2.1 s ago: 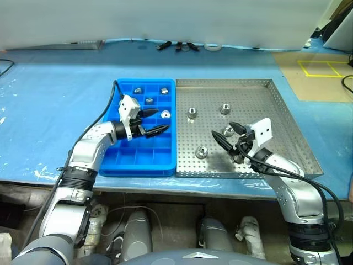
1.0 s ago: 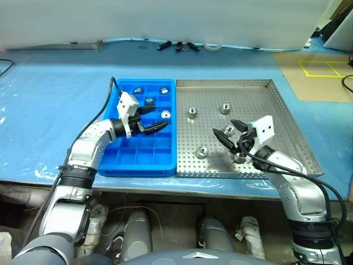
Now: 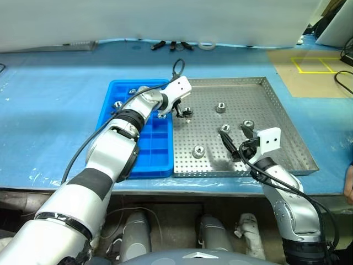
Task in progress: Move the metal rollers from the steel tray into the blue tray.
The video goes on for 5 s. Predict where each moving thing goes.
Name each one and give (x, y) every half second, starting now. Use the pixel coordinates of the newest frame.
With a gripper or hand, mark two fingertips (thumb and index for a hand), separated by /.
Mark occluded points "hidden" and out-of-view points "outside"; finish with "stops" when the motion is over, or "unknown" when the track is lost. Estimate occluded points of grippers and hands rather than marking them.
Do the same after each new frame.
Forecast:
metal roller: (188, 112) (183, 114) (178, 118) (173, 120) (169, 120) (172, 120) (174, 120) (186, 118) (179, 119) (176, 122) (172, 122)
metal roller: (199, 151) (194, 151) (189, 150) (185, 151) (182, 152) (185, 152) (188, 152) (197, 153) (192, 152) (189, 151) (187, 151)
metal roller: (236, 156) (230, 153) (225, 150) (221, 149) (218, 149) (221, 150) (224, 151) (233, 156) (229, 153) (227, 150) (224, 150)
metal roller: (224, 129) (220, 128) (212, 127) (208, 127) (204, 127) (207, 126) (211, 127) (222, 129) (216, 128) (212, 127) (210, 127)
metal roller: (221, 108) (215, 107) (207, 106) (202, 106) (198, 106) (201, 105) (205, 105) (218, 107) (211, 106) (207, 106) (204, 105)
metal roller: (248, 125) (242, 123) (234, 121) (228, 120) (224, 120) (228, 120) (232, 121) (245, 125) (238, 122) (234, 121) (231, 120)
white handheld controller: hidden (11, 83) (17, 98) (14, 105) hidden hidden hidden hidden (2, 103) (4, 113) (1, 115)
left gripper: (191, 114)/(191, 110) (187, 119)/(190, 115) (182, 124)/(186, 119) (177, 124)/(181, 118) (172, 122)/(177, 115) (186, 108)/(183, 102) (179, 84)/(175, 77) (195, 111)/(188, 91) (183, 127)/(187, 122) (180, 129)/(186, 123) (176, 128)/(183, 121)
right gripper: (220, 131)/(241, 125) (225, 136)/(246, 133) (227, 143)/(250, 141) (227, 142)/(250, 140) (225, 140)/(247, 138) (222, 132)/(244, 130) (221, 121)/(244, 118) (217, 126)/(238, 123) (222, 132)/(245, 130) (216, 137)/(238, 132) (213, 136)/(236, 130)
hand on the left: outside (8, 70)/(32, 90) (22, 86)/(27, 105) (21, 94)/(9, 114) outside outside outside outside (1, 91)/(14, 106) (4, 104)/(7, 102) outside
hand on the right: (346, 193)/(350, 203) (340, 188)/(345, 197) (331, 179)/(336, 187) (324, 174)/(328, 181) (320, 170)/(324, 178) outside outside outside outside outside outside

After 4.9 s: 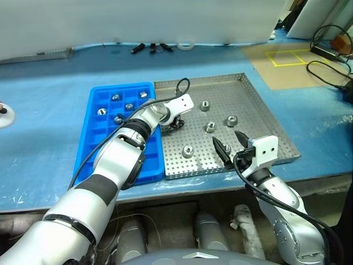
metal roller: (173, 122) (167, 120) (162, 118) (162, 117) (162, 117) (159, 117) (155, 118) (152, 118) (150, 118) stops
metal roller: (188, 151) (186, 152) (185, 152) (186, 152) (186, 152) (183, 152) (180, 151) stops
metal roller: (225, 150) (224, 150) (223, 150) (223, 150) (222, 150) (220, 149) (216, 147) stops
metal roller: (211, 127) (209, 127) (209, 127) (210, 127) (209, 127) (206, 126) (202, 125) stops
metal roller: (205, 106) (203, 105) (202, 105) (203, 105) (202, 105) (199, 104) (195, 104) (193, 104) stops
metal roller: (232, 121) (230, 120) (229, 120) (230, 120) (230, 120) (226, 119) (221, 118) stops
left gripper: (178, 128)/(184, 122) (176, 120)/(179, 114) (176, 110)/(175, 105) (173, 104)/(170, 99) (165, 111)/(165, 104) (161, 126)/(165, 121) (156, 127)/(161, 121) (155, 127)/(160, 120) (157, 123)/(161, 117) (166, 108)/(164, 101) (160, 92)/(158, 86)
right gripper: (213, 136)/(234, 131) (212, 134)/(234, 129) (210, 132)/(231, 126) (206, 132)/(227, 126) (204, 135)/(226, 130) (205, 139)/(226, 135) (206, 141)/(227, 138) (206, 139)/(227, 136) (204, 138)/(225, 135) (201, 137)/(222, 133) (199, 136)/(220, 132)

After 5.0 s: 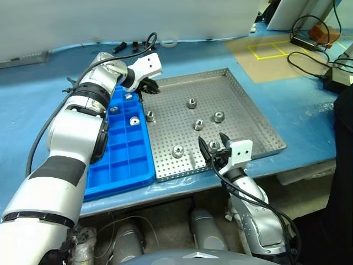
metal roller: (150, 116) hidden hidden hidden hidden hidden (161, 115) hidden hidden (188, 114) (181, 113)
metal roller: (178, 151) (182, 151) (183, 151) (182, 149) (181, 147) (177, 136) (156, 93) (128, 114) (123, 119) (125, 121) hidden
metal roller: (214, 146) (219, 148) (220, 148) (218, 148) (216, 147) (217, 147) (222, 151) hidden hidden hidden (240, 158)
metal roller: (199, 125) (204, 126) (205, 126) (204, 126) (202, 125) (203, 125) (208, 127) hidden hidden hidden (229, 131)
metal roller: (191, 103) (198, 104) (199, 104) (198, 104) (196, 104) (196, 103) (202, 104) (231, 111) (236, 112) (234, 111) (225, 109)
metal roller: (219, 117) (224, 118) (226, 119) (224, 118) (222, 117) (221, 117) hidden (265, 134) (264, 133) (261, 131) hidden
left gripper: (160, 92)/(158, 86) (181, 137)/(183, 127) (185, 155)/(190, 137) (185, 160)/(190, 143) (185, 157)/(189, 144) (183, 146)/(184, 136) (165, 100)/(163, 90) (139, 119)/(133, 111) (135, 118)/(127, 109) (138, 113)/(128, 102) (201, 115)/(198, 100)
right gripper: (199, 136)/(220, 132) (220, 133)/(243, 128) (224, 129)/(249, 123) (218, 138)/(241, 131) (209, 154)/(229, 144) (201, 153)/(220, 142) (188, 129)/(203, 113) (161, 123)/(174, 106) (161, 120)/(174, 104) (167, 120)/(181, 105) (206, 116)/(226, 105)

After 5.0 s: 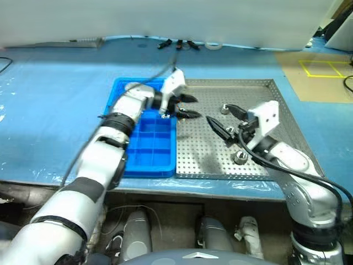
metal roller: (181, 113) hidden (152, 115) (142, 118) hidden (173, 114) (186, 113) (187, 113) (189, 113) (180, 113) (167, 113)
metal roller: hidden (98, 134) (85, 142) (74, 151) (73, 152) (107, 132) (119, 126) (122, 124) (124, 121) (114, 126) (101, 133)
metal roller: (240, 158) (225, 150) (217, 146) (208, 146) (195, 110) (147, 93) (129, 115) (123, 133) (117, 152) (108, 158) (97, 166)
metal roller: (229, 131) hidden hidden hidden (189, 123) hidden hidden hidden hidden hidden hidden
metal roller: (225, 109) (206, 105) (192, 103) (182, 103) hidden hidden hidden hidden (234, 111) (224, 108) (210, 105)
metal roller: hidden (233, 121) hidden (209, 115) (207, 114) hidden hidden hidden (263, 132) hidden hidden
left gripper: (201, 115)/(198, 100) (228, 156)/(228, 138) (224, 155)/(222, 139) (218, 152)/(217, 141) (210, 117)/(206, 108) (161, 99)/(156, 88) (142, 110)/(136, 99) (135, 118)/(128, 106) (129, 126)/(121, 112) (166, 120)/(159, 106) (197, 127)/(191, 115)
right gripper: (206, 116)/(226, 105) (229, 134)/(254, 128) (236, 140)/(263, 136) (235, 139)/(262, 135) (216, 128)/(240, 116) (177, 109)/(193, 95) (171, 110)/(186, 95) (169, 110)/(184, 95) (168, 111)/(183, 96) (187, 120)/(206, 109) (210, 134)/(232, 127)

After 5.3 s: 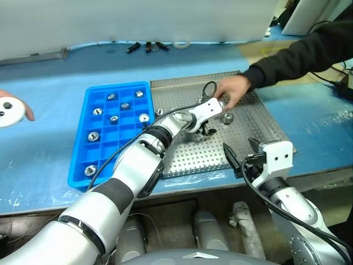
metal roller: (160, 114) hidden hidden hidden hidden (145, 115) (144, 115) (143, 116) (134, 119) (124, 122) (122, 124)
metal roller: (93, 136) (84, 142) (81, 144) (79, 145) (79, 146) (78, 147) (77, 148) (75, 150) (65, 159) (54, 168) (52, 171)
metal roller: (90, 171) (83, 177) (81, 180) (79, 181) (79, 182) (79, 183) (78, 185) (77, 187) (69, 197) (61, 207) (59, 210)
metal roller: (205, 126) (193, 118) (185, 112) hidden hidden hidden hidden hidden hidden hidden hidden
metal roller: (201, 103) (192, 102) (188, 102) (187, 102) (187, 102) (186, 102) hidden hidden hidden hidden hidden
metal roller: (228, 118) (219, 116) (215, 115) (214, 114) (214, 114) (213, 114) (212, 114) (211, 114) (204, 114) (195, 118) (192, 123)
white handheld controller: (7, 112) hidden hidden hidden hidden (7, 106) hidden (9, 105) (14, 112) (17, 123) (15, 134)
left gripper: (216, 131)/(211, 120) (206, 120)/(199, 110) (193, 111)/(190, 103) (179, 111)/(183, 103) (175, 118)/(179, 107) (171, 126)/(175, 111) (178, 130)/(180, 113) (199, 126)/(202, 108) (207, 121)/(212, 109) (201, 123)/(208, 115) (197, 128)/(204, 119)
right gripper: (223, 142)/(248, 138) (220, 138)/(245, 133) (215, 137)/(239, 131) (215, 142)/(239, 136) (218, 148)/(242, 143) (221, 154)/(246, 149) (220, 152)/(245, 148) (220, 152)/(245, 148) (221, 156)/(247, 154) (222, 160)/(248, 158) (223, 159)/(248, 158)
hand on the left: (0, 98)/(33, 120) outside outside outside outside (4, 103)/(7, 119) (1, 107)/(4, 116) (0, 110)/(22, 111) (9, 116)/(38, 114) (18, 126)/(32, 129) (17, 136)/(15, 150)
hand on the right: (226, 109)/(215, 99) (251, 98)/(239, 91) (296, 118)/(292, 119) (323, 147)/(330, 158) (322, 147)/(329, 157) (321, 146)/(327, 155) (320, 145)/(327, 154) (311, 122)/(318, 130) (237, 105)/(234, 108) (223, 108)/(217, 110) (298, 120)/(305, 125)

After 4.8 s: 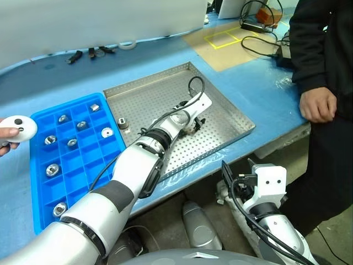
metal roller: (122, 123) (121, 124) (121, 124) (126, 121) (148, 117) (195, 110) hidden (193, 113) (190, 113) (184, 113) (181, 113)
metal roller: (52, 170) (51, 172) (51, 171) (57, 166) hidden (130, 125) (135, 122) (127, 121) (126, 121) hidden hidden
metal roller: (60, 210) (58, 211) (58, 211) hidden hidden (123, 156) (126, 149) (119, 151) (116, 151) (112, 154) (110, 156)
metal roller: hidden hidden hidden (162, 124) (169, 123) hidden hidden hidden hidden (216, 127) (211, 127)
metal roller: hidden hidden hidden (170, 121) (179, 120) hidden hidden hidden hidden (227, 128) (223, 128)
metal roller: (192, 123) (190, 124) (191, 118) (202, 97) (168, 78) (118, 97) (137, 120) (143, 128) (138, 136) (133, 138) (130, 139)
white handheld controller: (15, 130) (14, 141) hidden hidden hidden hidden hidden hidden hidden hidden hidden
left gripper: (198, 128)/(205, 120) (195, 128)/(202, 119) (195, 123)/(201, 115) (208, 99)/(206, 94) (176, 82)/(171, 74) (126, 100)/(122, 94) (143, 124)/(141, 118) (148, 131)/(146, 125) (156, 135)/(148, 119) (191, 125)/(186, 106) (194, 125)/(189, 106)
right gripper: (222, 160)/(248, 158) (224, 158)/(249, 157) (222, 148)/(248, 146) (216, 137)/(240, 134) (196, 106)/(217, 93) (160, 110)/(173, 93) (158, 109)/(173, 95) (166, 109)/(183, 96) (174, 111)/(191, 98) (204, 120)/(222, 110) (213, 128)/(231, 120)
hand on the left: (18, 131)/(17, 145) (14, 144)/(13, 158) outside outside outside outside outside outside outside outside (15, 235)/(10, 222)
hand on the right: (303, 115)/(310, 120) (291, 128)/(297, 133) (291, 128)/(297, 134) (298, 132)/(304, 139) (311, 140)/(317, 147) outside outside outside outside outside outside

